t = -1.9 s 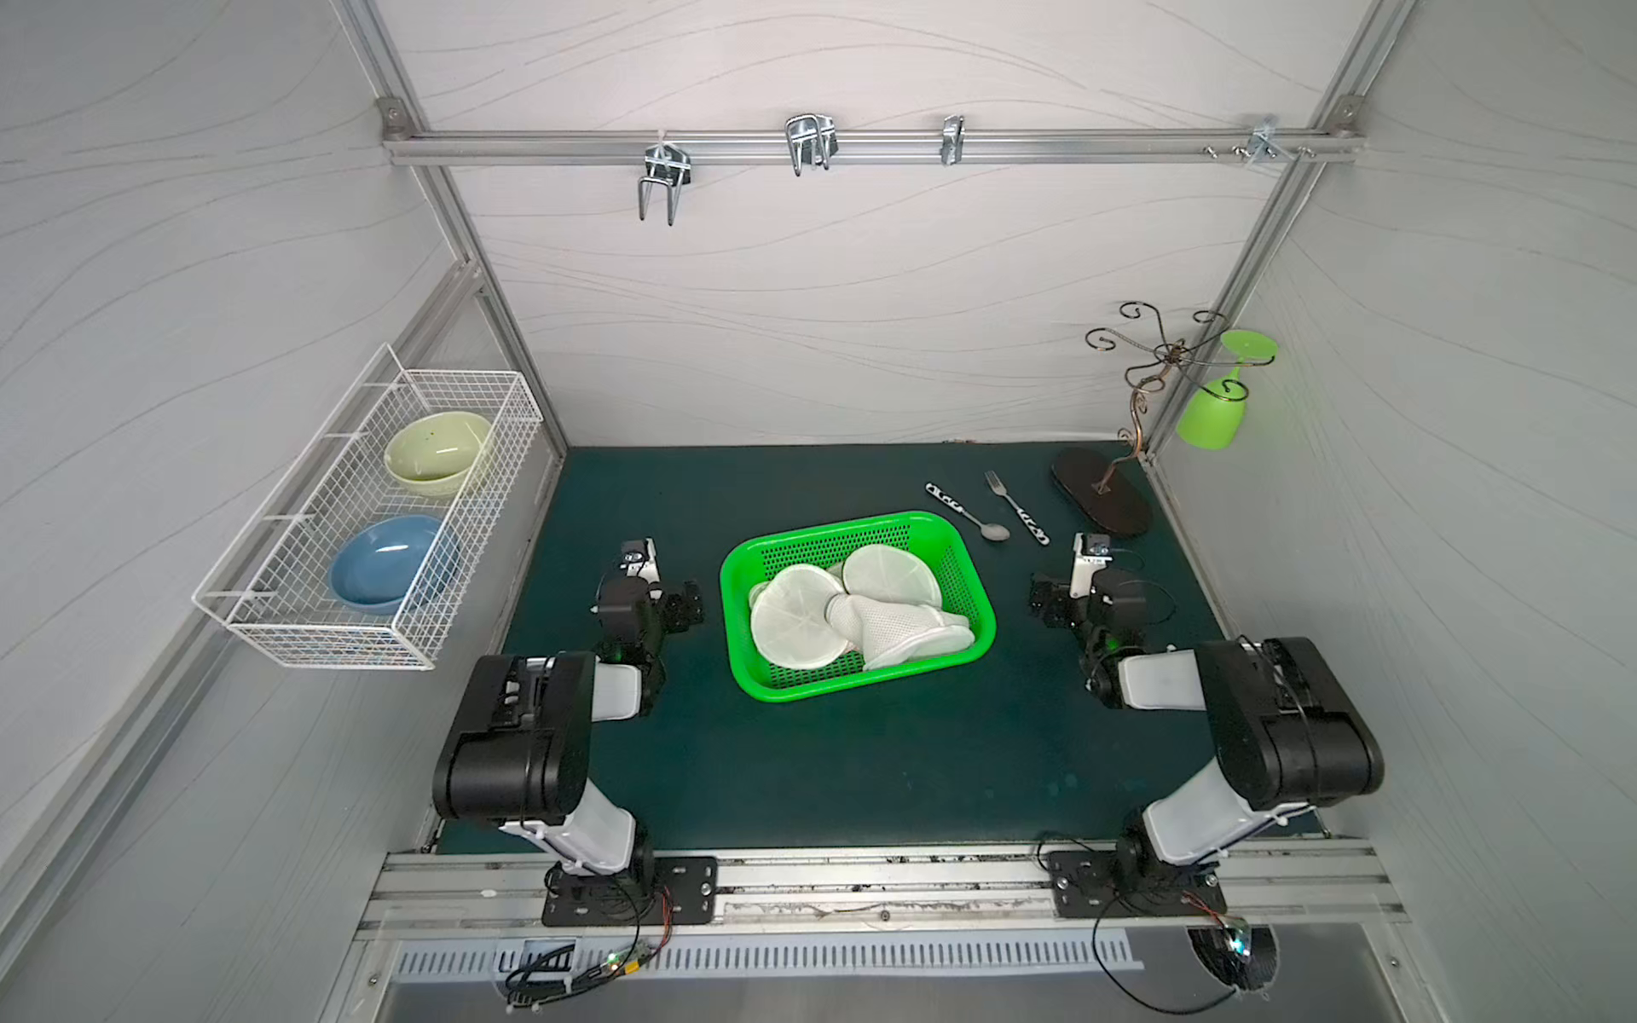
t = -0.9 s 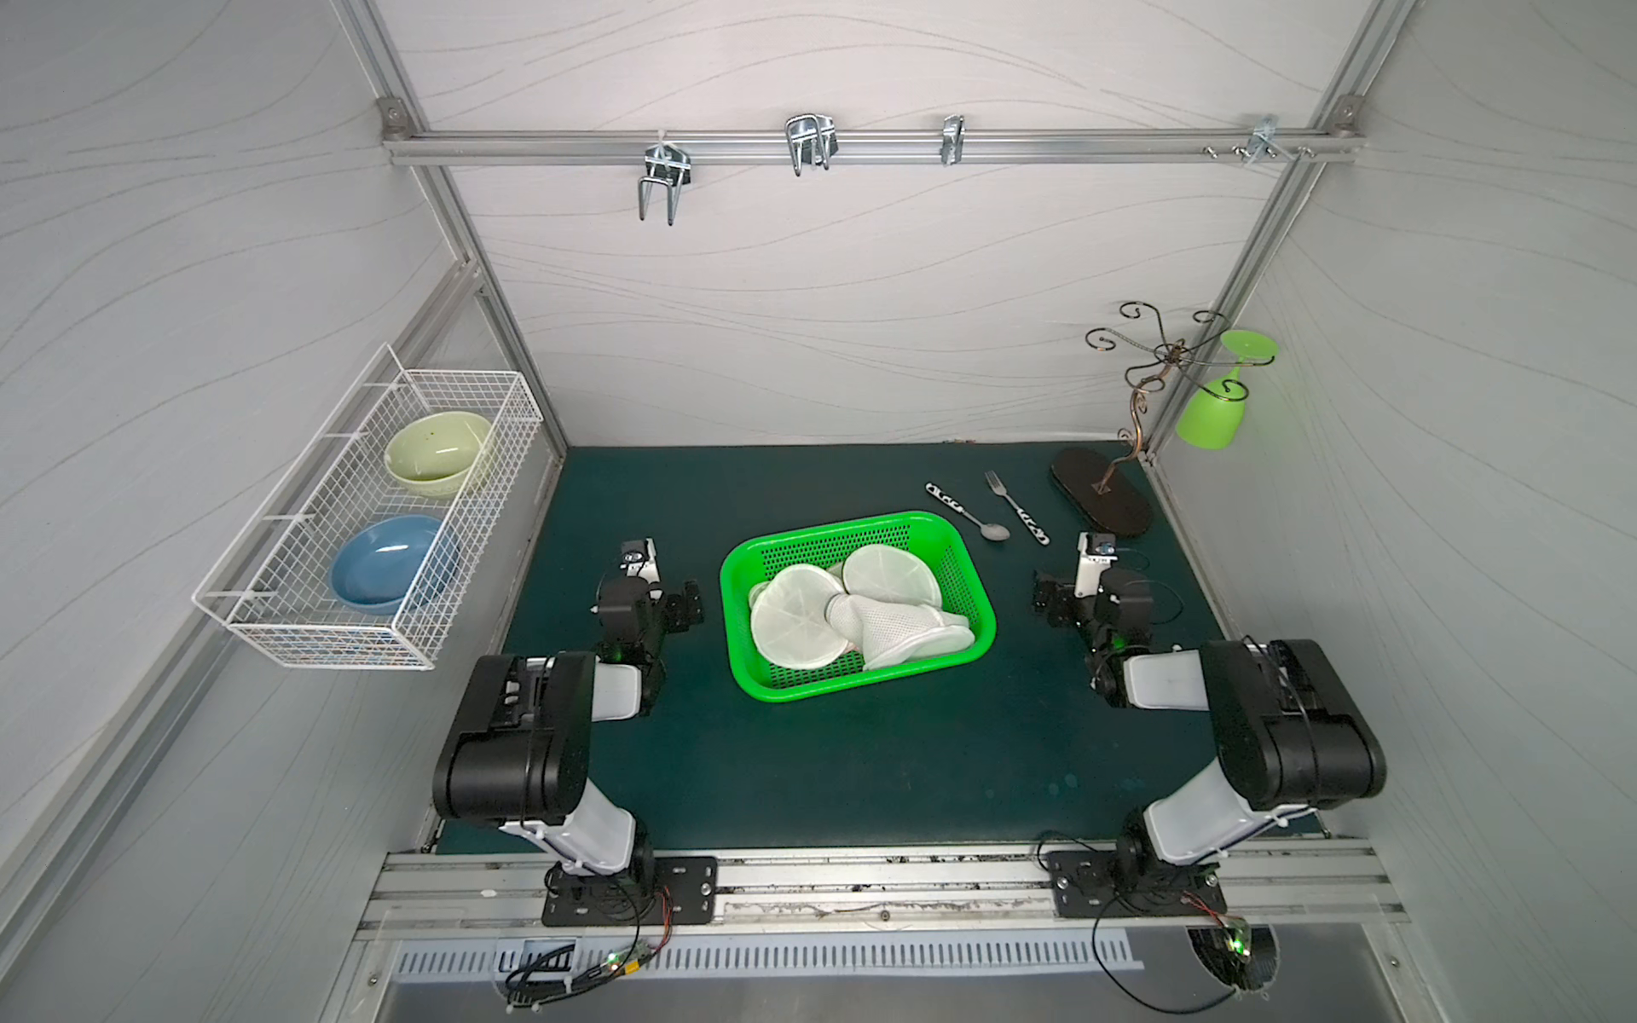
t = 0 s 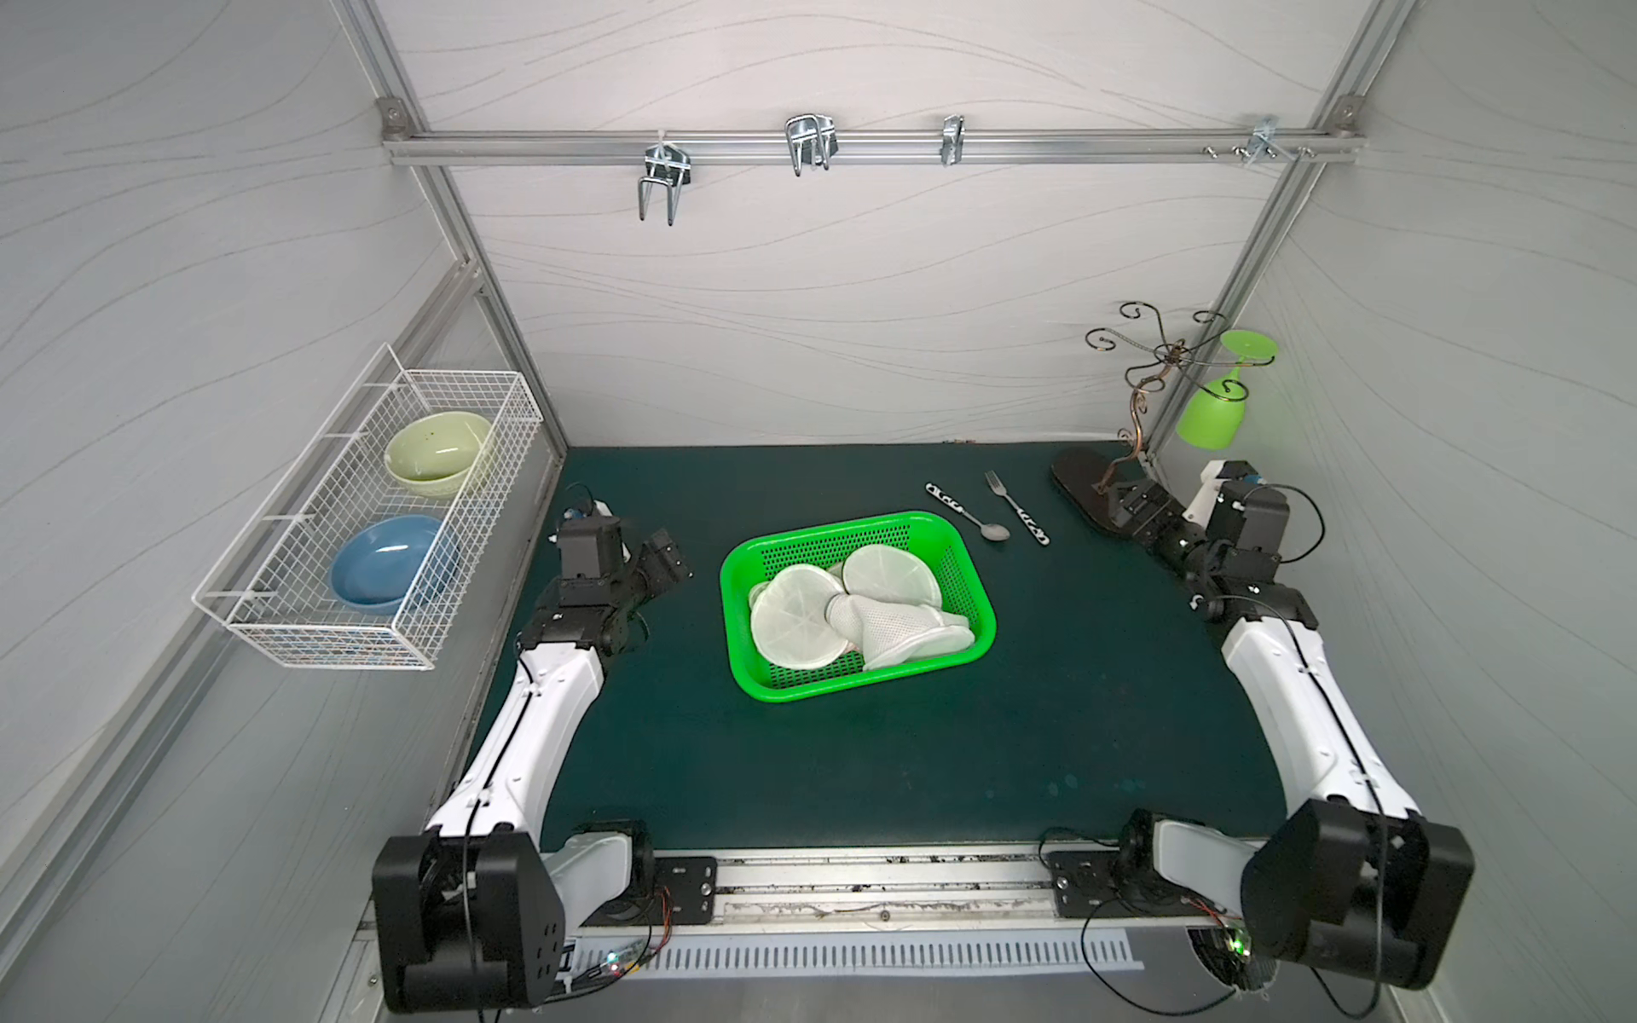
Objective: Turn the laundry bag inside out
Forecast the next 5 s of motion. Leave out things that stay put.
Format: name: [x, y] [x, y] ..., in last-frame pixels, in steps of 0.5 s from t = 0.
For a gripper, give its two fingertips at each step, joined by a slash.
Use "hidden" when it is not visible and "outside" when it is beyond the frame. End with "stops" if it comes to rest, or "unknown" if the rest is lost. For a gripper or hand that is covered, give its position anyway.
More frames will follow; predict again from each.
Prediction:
white mesh laundry bag: [898, 629] [898, 629] [898, 629] [893, 632] [912, 566] [931, 501] [925, 576] [897, 603] [872, 628] [866, 640] [857, 638]
green plastic basket: [857, 604] [857, 604] [857, 604] [852, 604] [840, 566] [829, 529] stops
flat round white mesh bag: [798, 616] [798, 616] [798, 616] [793, 616] [787, 581] [780, 545] stops
flat round white mesh bag: [890, 586] [890, 586] [890, 586] [885, 586] [861, 560] [836, 535] stops
left gripper: [686, 573]/[665, 532] [732, 642]/[714, 604] [742, 644]/[724, 609] [742, 637]/[726, 611] [738, 598]/[725, 578] [734, 560]/[724, 545] [738, 548]/[730, 521] [773, 599]/[784, 552] [783, 609]/[805, 559] [787, 599]/[800, 572] [788, 574]/[793, 566]
right gripper: [1113, 522]/[1128, 483] [985, 581]/[987, 542] [921, 665]/[895, 634] [883, 639]/[867, 624] [914, 566]/[903, 552] [946, 494]/[939, 481] [948, 578]/[941, 568] [925, 605]/[917, 596] [902, 628]/[894, 621] [896, 640]/[889, 634] [902, 661]/[893, 652]

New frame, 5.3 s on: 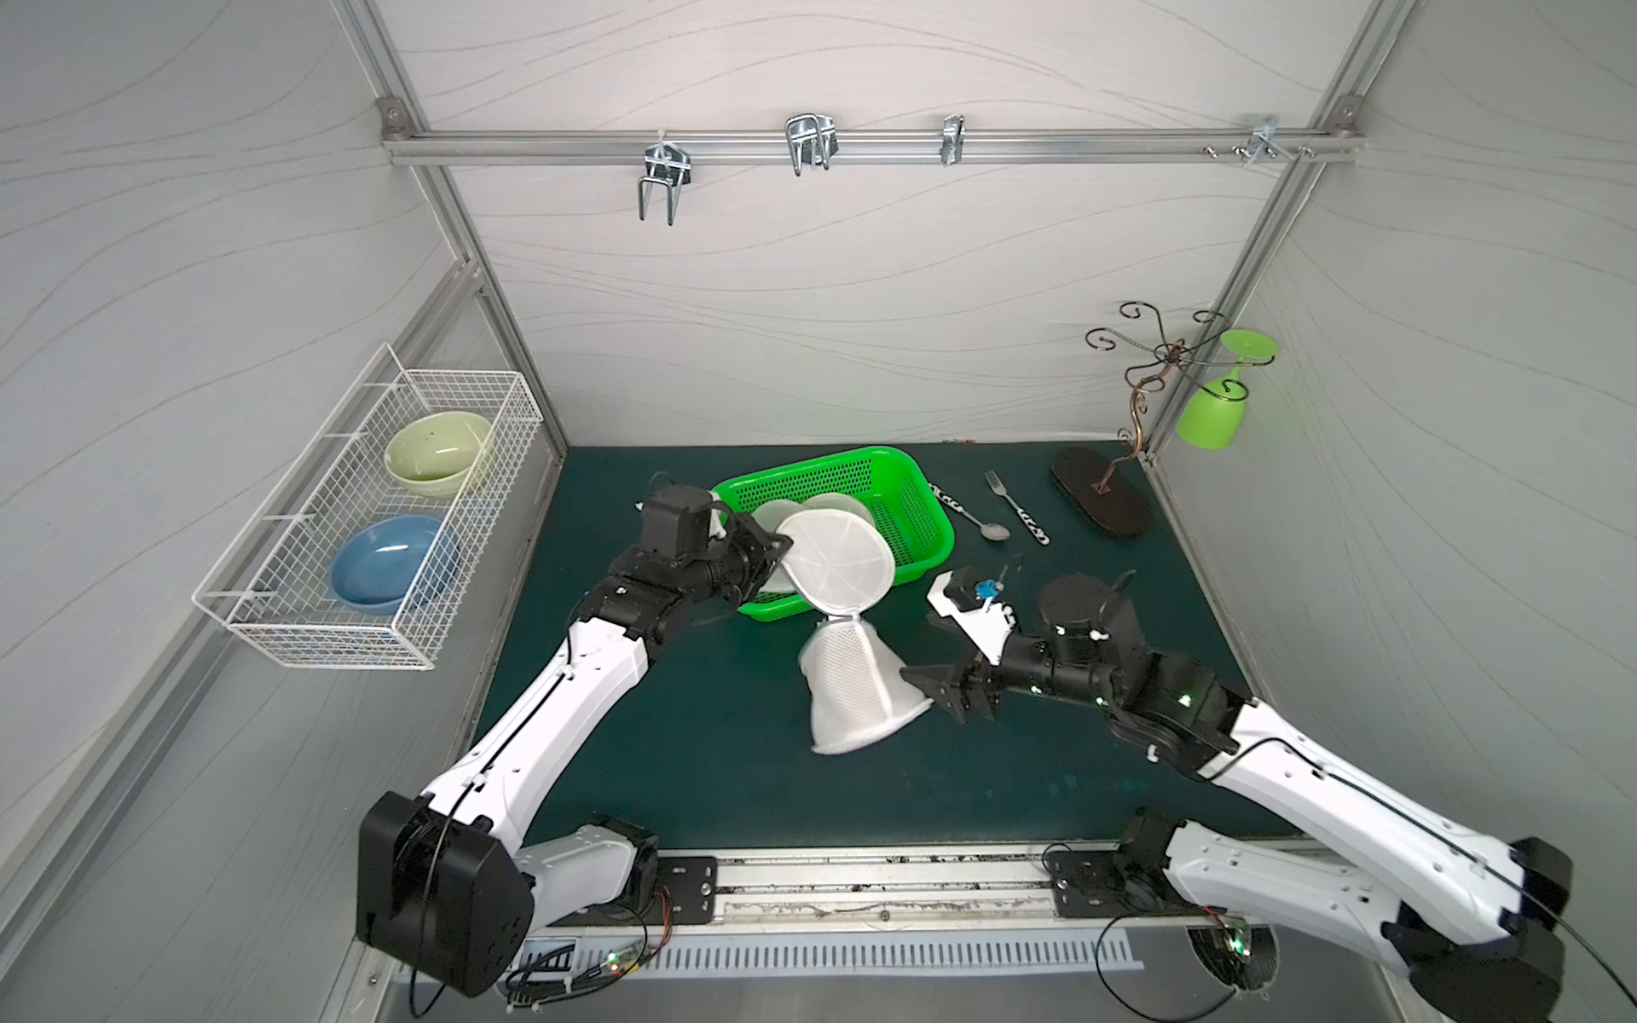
white mesh laundry bag: [847, 629] [833, 598] [856, 659] [868, 692] [873, 692] [877, 693] [888, 687] [915, 673] [966, 646] [933, 657] [929, 642]
left gripper: [785, 545]/[790, 540] [810, 520]/[811, 513] [852, 576]/[852, 569] [870, 611]/[870, 604] [876, 612]/[876, 606] [877, 614]/[877, 609] [864, 642]/[865, 604] [843, 661]/[836, 593] [832, 630]/[799, 590] [884, 679]/[895, 654] [881, 662]/[894, 638]
right gripper: [913, 685]/[900, 670] [969, 595]/[996, 563] [973, 606]/[985, 571] [955, 641]/[960, 606] [944, 656]/[944, 625] [934, 651]/[934, 626] [925, 628]/[929, 609] [929, 600]/[936, 588] [968, 591]/[968, 581] [943, 610]/[946, 600] [951, 604]/[954, 594]

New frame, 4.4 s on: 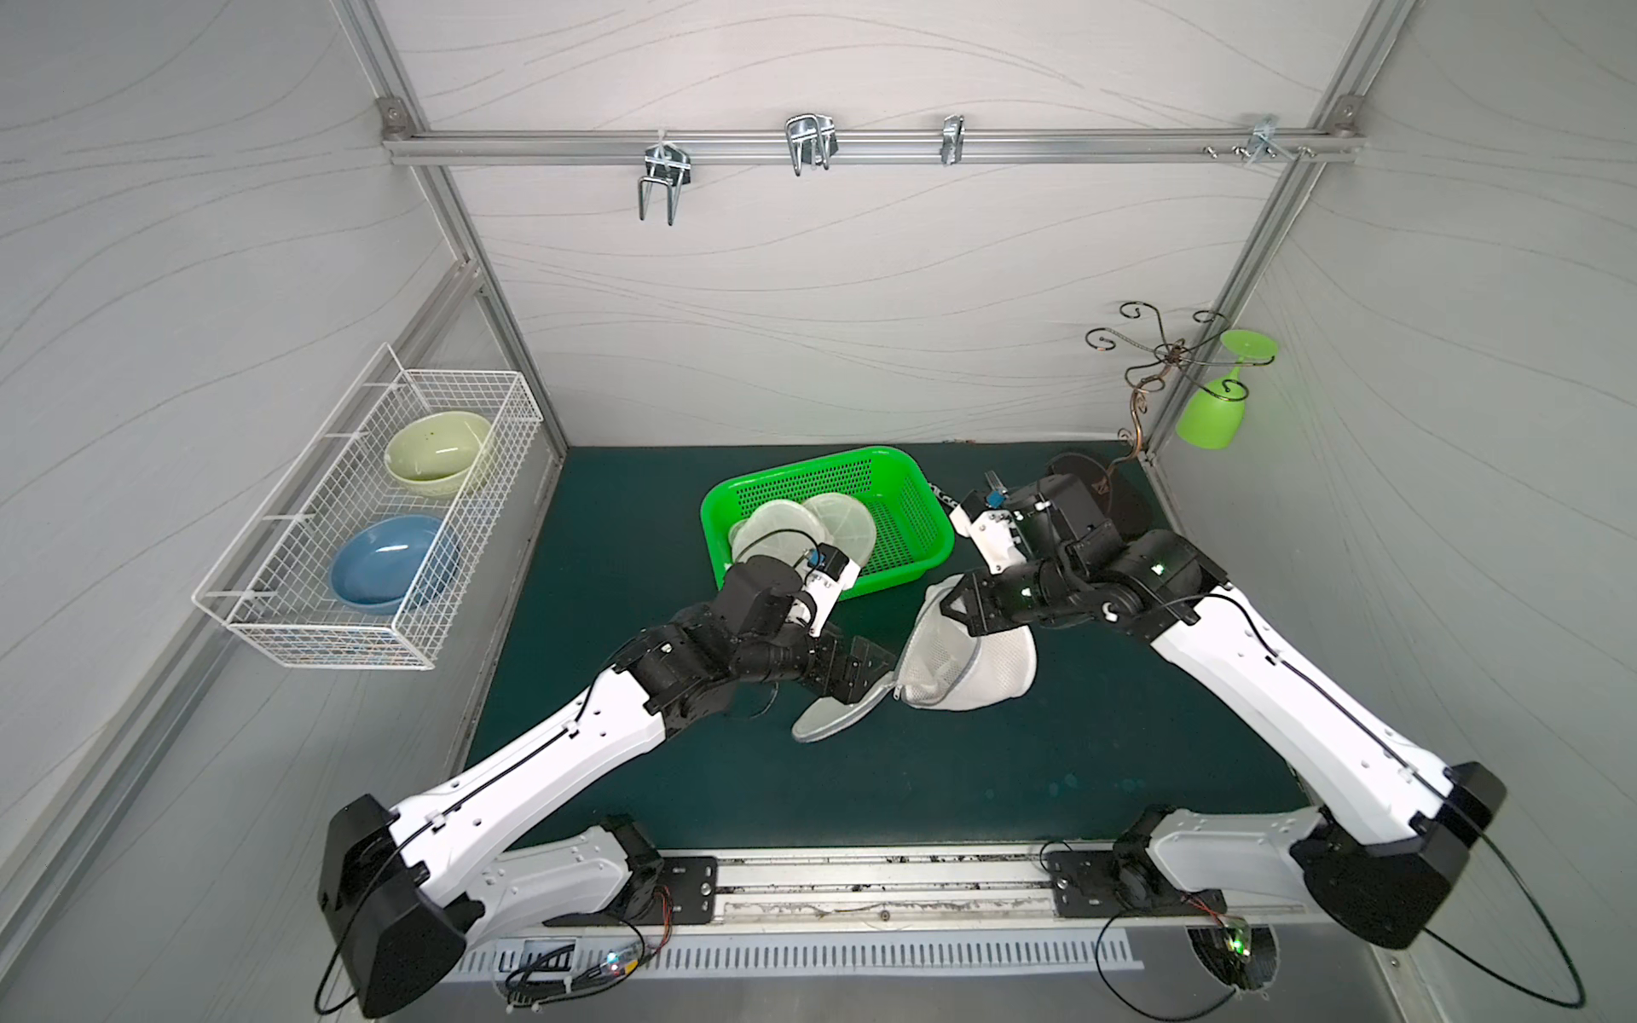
left gripper: [885, 683]/[895, 657] [881, 665]/[894, 641] [878, 648]/[893, 625] [883, 646]/[898, 626] [891, 647]/[904, 631] [900, 663]/[909, 652] [886, 652]/[899, 636] [891, 661]/[906, 646] [901, 669]/[914, 657] stops
right gripper: [941, 611]/[944, 601] [949, 605]/[952, 595] [957, 600]/[960, 589] [949, 617]/[948, 607] [936, 640]/[932, 630] [934, 653]/[928, 642] [951, 640]/[944, 630] [958, 643]/[953, 636] [952, 653]/[947, 645] [947, 665]/[942, 659] [949, 668]/[944, 663]

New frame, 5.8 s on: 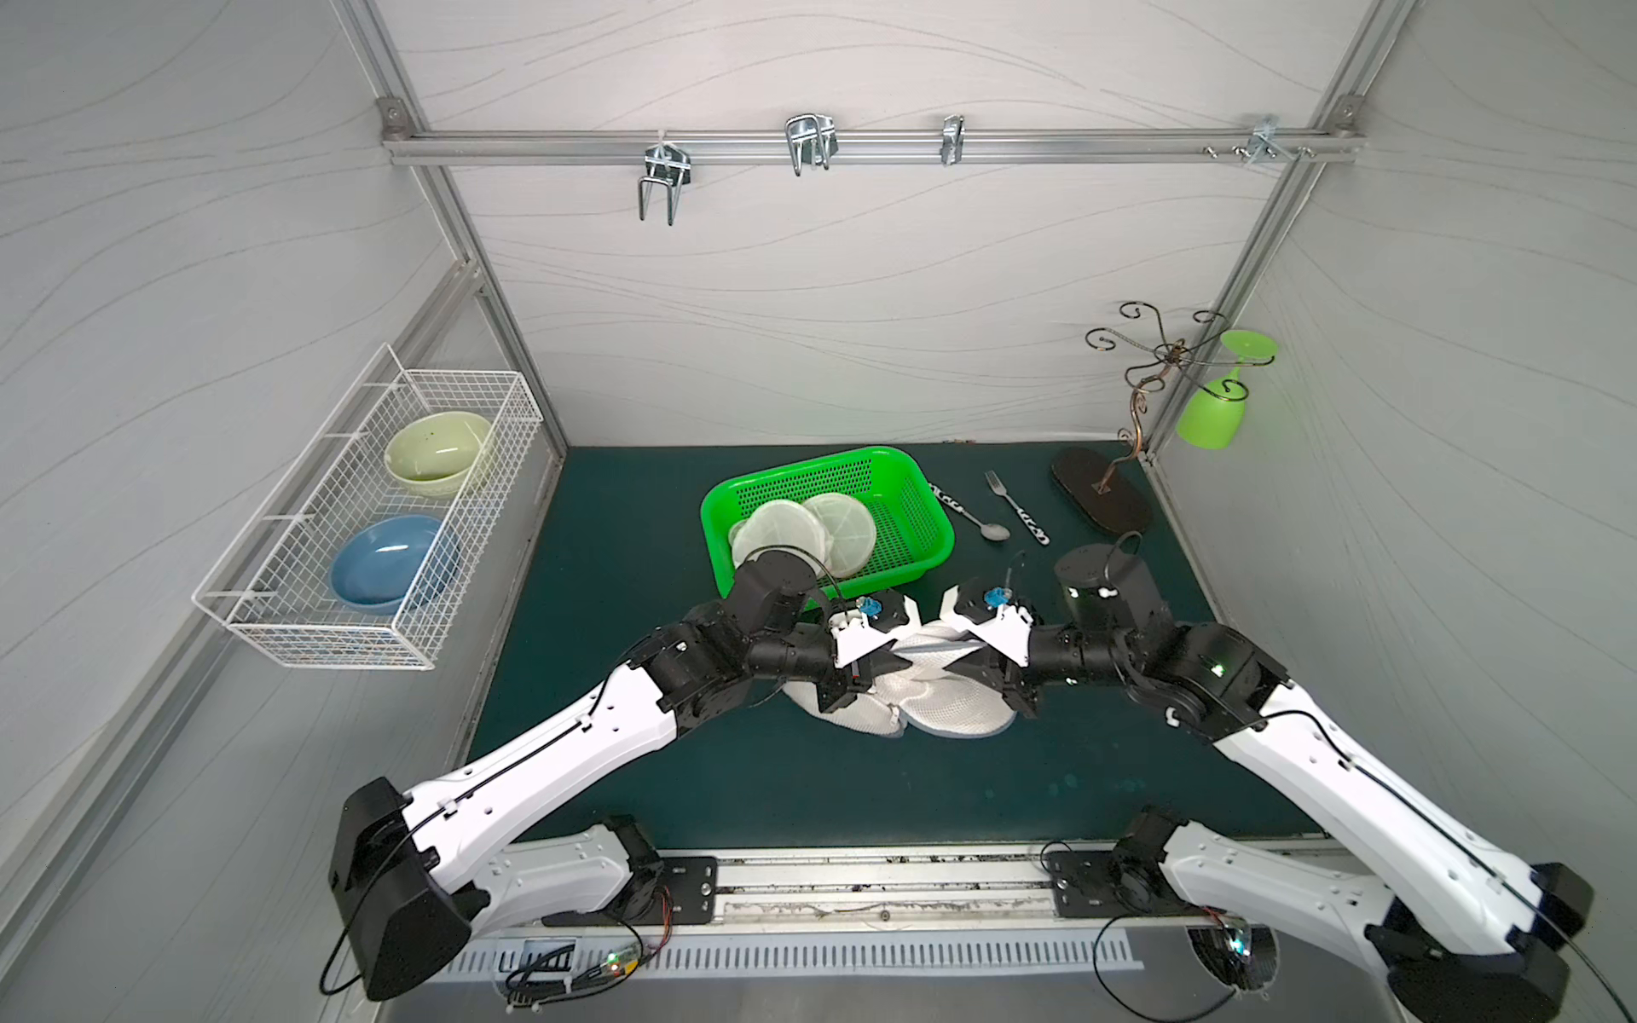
white mesh laundry bag: [916, 685] [903, 671] [896, 684] [899, 688] [904, 688] [905, 657] [905, 643] [910, 650] [912, 664] [912, 658] [906, 595]
left gripper: [903, 668]/[913, 660] [888, 653]/[898, 646] [887, 670]/[893, 662] [883, 670]/[890, 662] [878, 664]/[886, 656] [886, 646]/[893, 638] [888, 640]/[895, 632] [892, 648]/[899, 640] [893, 642]/[900, 634] [892, 629]/[900, 621] [891, 606]/[898, 598]
right gripper: [949, 670]/[944, 665] [966, 673]/[961, 666] [962, 636]/[959, 626] [954, 634]/[953, 624] [948, 643]/[947, 632] [963, 587]/[963, 579] [965, 581]/[965, 573] [966, 583]/[966, 573] [968, 607]/[971, 588] [976, 616]/[984, 589] [994, 556]/[1009, 538]

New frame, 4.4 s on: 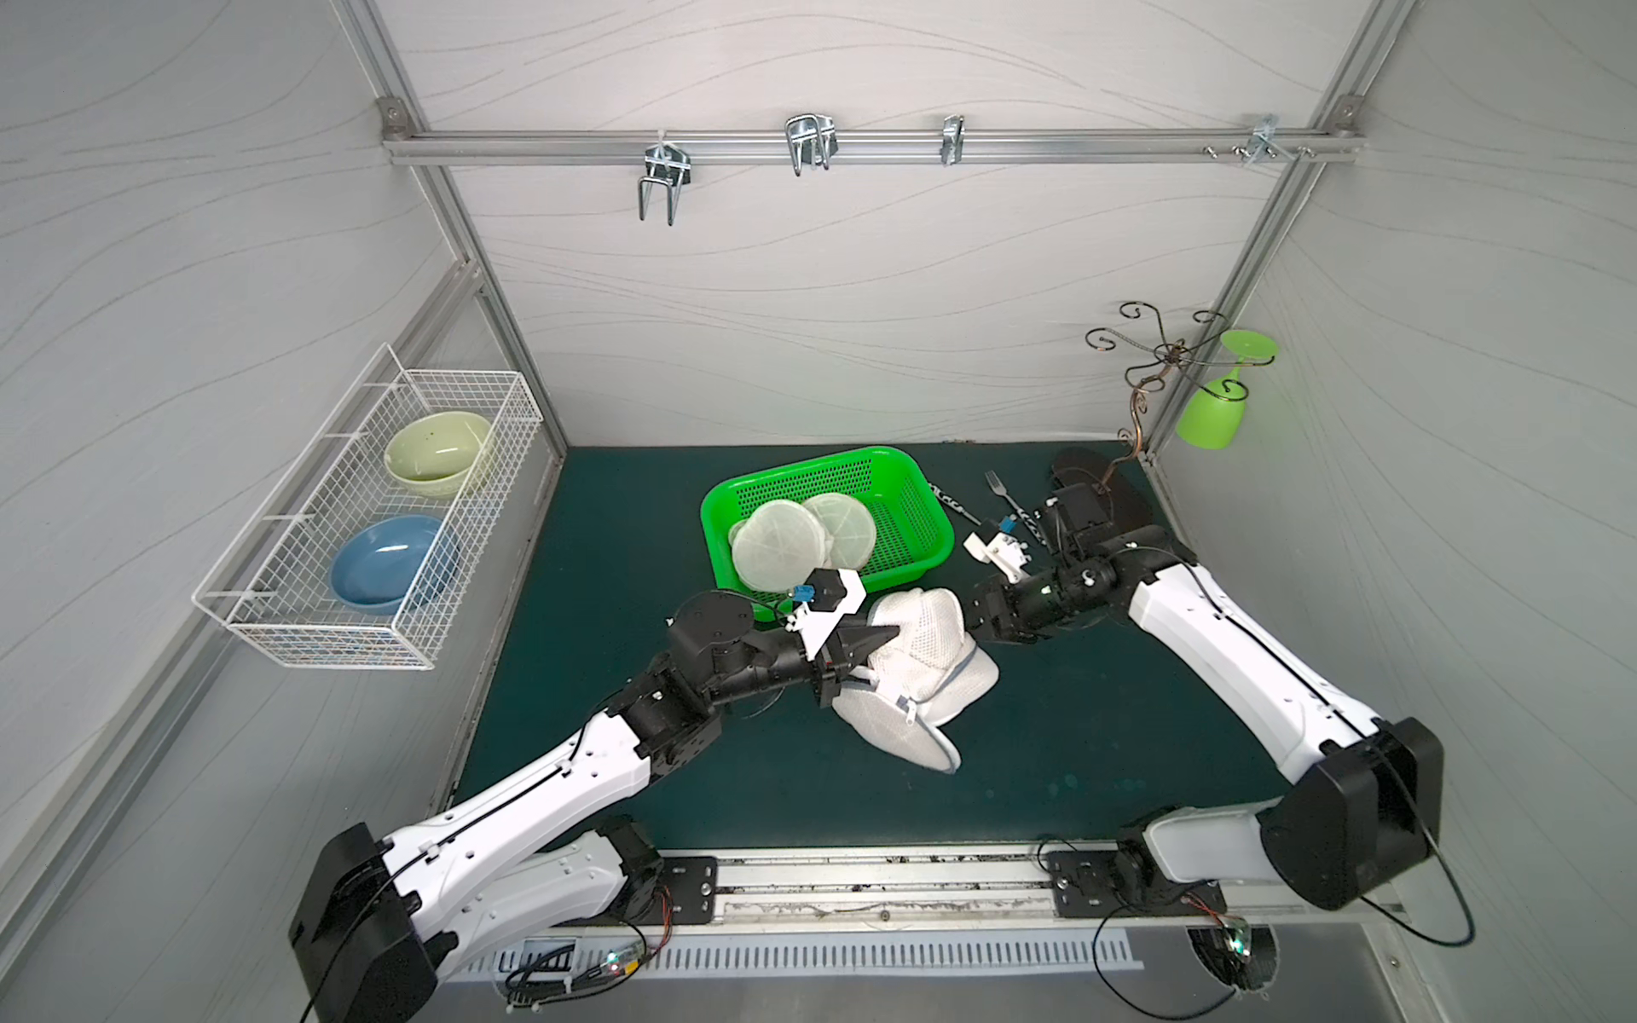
white mesh laundry bag: [913, 675] [908, 591] [900, 611] [903, 614] [905, 612] [909, 650] [907, 634] [899, 633] [899, 696] [908, 715] [913, 718]
left gripper: [893, 634]/[900, 627] [890, 606]/[898, 598] [893, 606]/[898, 598] [895, 609]/[900, 601] [897, 611]/[902, 603] [911, 629]/[916, 621] [904, 621]/[909, 614] [891, 632]/[896, 624] [894, 684]/[898, 677] [895, 703]/[898, 695] [895, 702]/[897, 694]
right gripper: [969, 632]/[975, 604] [1003, 552]/[1021, 532] [959, 570]/[962, 563] [954, 570]/[957, 563] [956, 570]/[958, 563] [953, 612]/[956, 603] [971, 611]/[978, 597] [988, 611]/[1006, 580] [976, 664]/[991, 633] [958, 689]/[961, 669] [950, 693]/[954, 666]

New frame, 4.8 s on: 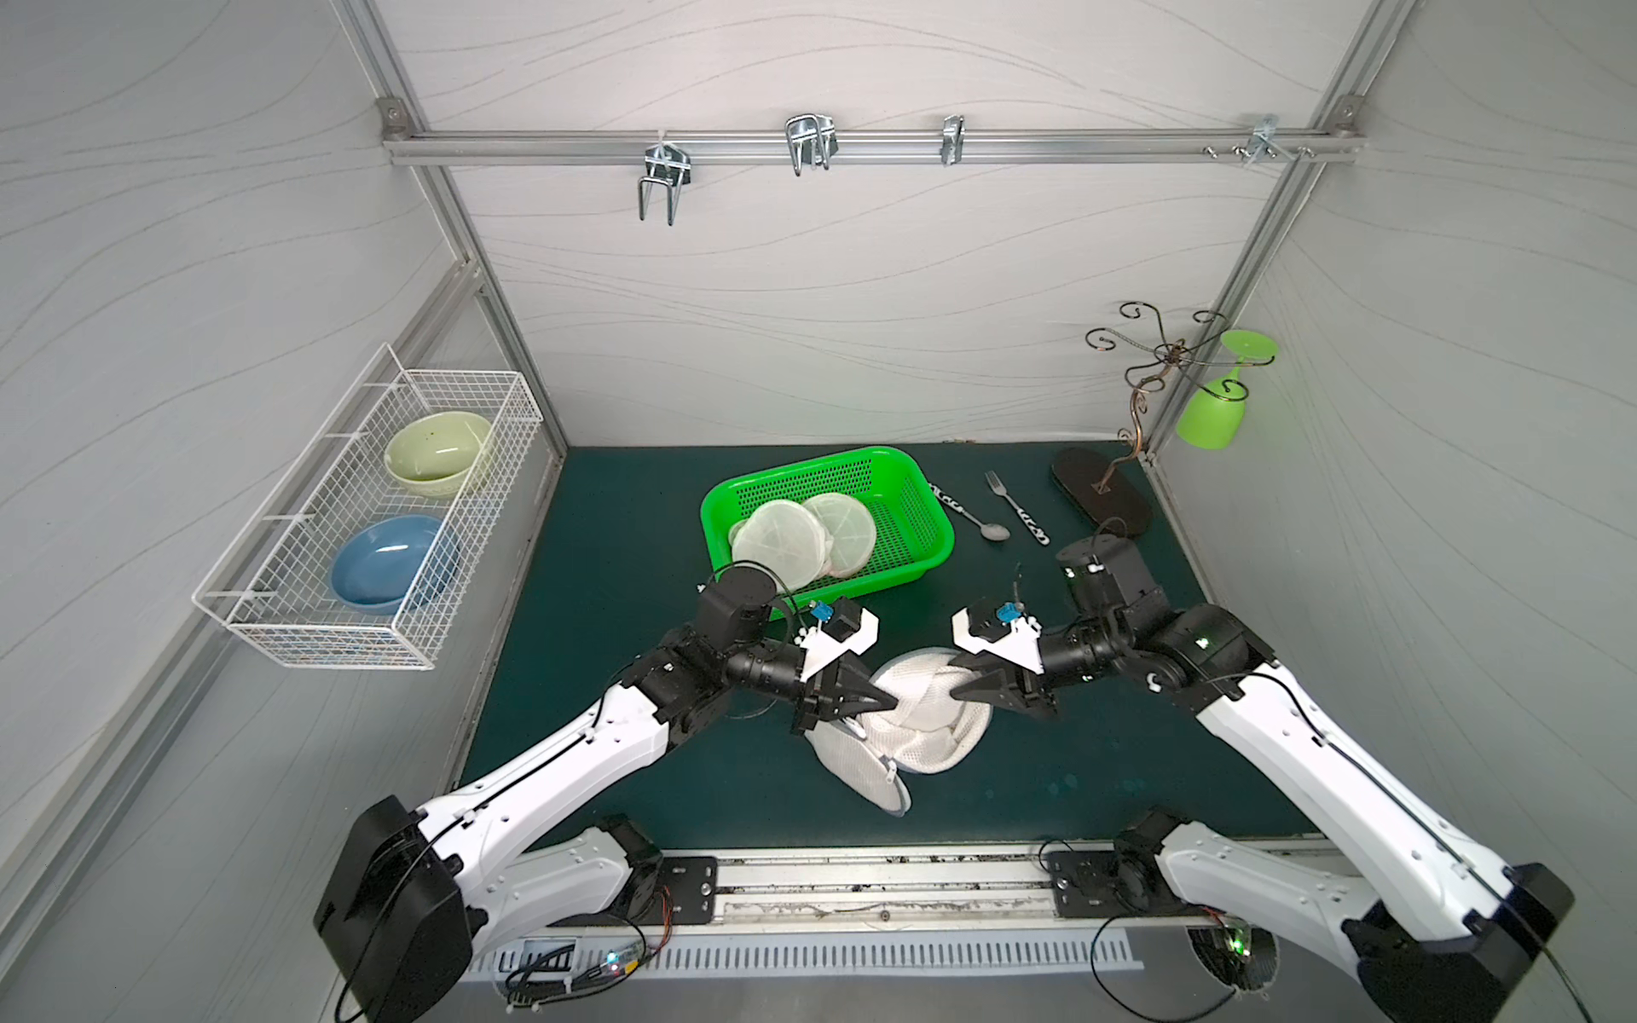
white mesh laundry bag: [911, 719] [916, 716] [922, 714] [922, 708] [928, 702] [929, 705] [929, 705] [926, 699] [913, 690] [912, 682] [903, 681]
left gripper: [895, 706]/[898, 698] [894, 698]/[897, 689] [893, 690]/[896, 680] [883, 669]/[888, 661] [878, 653]/[883, 645] [870, 644]/[860, 625] [875, 657]/[862, 635] [876, 697]/[893, 669] [864, 658]/[874, 643] [858, 649]/[865, 634] [850, 670]/[852, 631]
right gripper: [949, 693]/[952, 662] [951, 693]/[956, 669] [953, 693]/[961, 676] [952, 693]/[960, 680] [953, 682]/[959, 673] [960, 687]/[967, 678] [962, 687]/[969, 680] [962, 684]/[967, 676] [963, 688]/[968, 678] [956, 655]/[958, 648] [949, 647]/[952, 639]

